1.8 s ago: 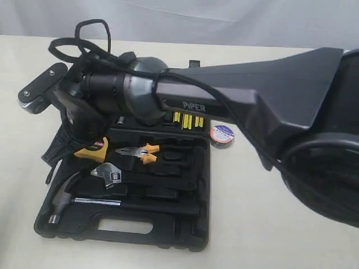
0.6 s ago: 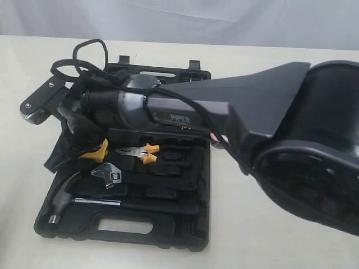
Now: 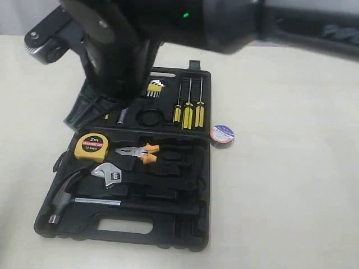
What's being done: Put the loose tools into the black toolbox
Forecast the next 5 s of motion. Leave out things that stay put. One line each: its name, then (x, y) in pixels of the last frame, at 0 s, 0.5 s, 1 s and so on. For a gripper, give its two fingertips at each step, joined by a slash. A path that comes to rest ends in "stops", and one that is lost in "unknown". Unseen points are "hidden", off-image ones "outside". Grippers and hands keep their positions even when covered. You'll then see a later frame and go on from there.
roll of electrical tape: (222, 137) (222, 137) (222, 137) (222, 137) (222, 137) (222, 134) (223, 123) (224, 112) hidden hidden hidden
robot's right gripper: (120, 100)/(120, 99) (244, 107)/(244, 107) (253, 119)/(253, 119) (232, 142)/(247, 116) (230, 145)/(234, 116) (223, 151)/(228, 123) (221, 146)/(226, 125) (222, 126)/(230, 103) (164, 112)/(175, 86) (139, 110)/(154, 91) (141, 121)/(156, 102)

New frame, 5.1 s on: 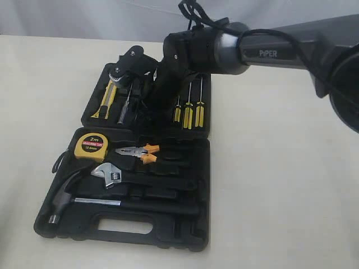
robot's right gripper: (141, 122)/(156, 104) (140, 125)/(158, 103) (138, 120)/(159, 98) (148, 107)/(148, 107) (148, 111)/(148, 111) (145, 121)/(145, 121) (142, 108)/(142, 108) (144, 115)/(144, 115) (166, 79)/(166, 79) (128, 145)/(128, 145) (101, 202)/(101, 202)

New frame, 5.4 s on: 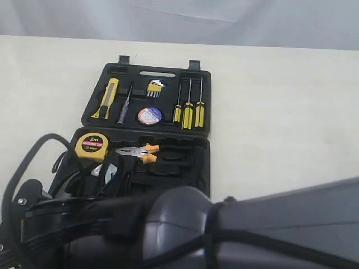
black toolbox: (135, 159) (135, 159) (137, 154) hidden hidden (164, 114) (168, 119) (172, 123) (174, 126) stops
robot's right gripper: (101, 234)/(101, 234) (101, 261)/(116, 215) (123, 232)/(127, 201) (121, 221)/(124, 206) (109, 187)/(112, 174) (161, 68)/(162, 63) (182, 79)/(183, 72) (180, 88)/(187, 56) (190, 55)/(205, 22) (242, 23)/(243, 23) (268, 167)/(268, 167)

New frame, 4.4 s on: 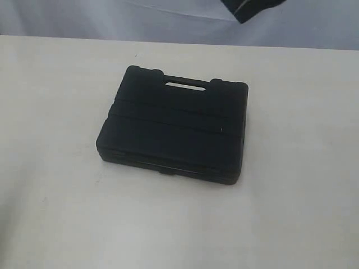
robot's right gripper: (236, 15)/(237, 15) (262, 143)/(262, 143) (293, 193)/(293, 193) outside outside outside outside outside stops

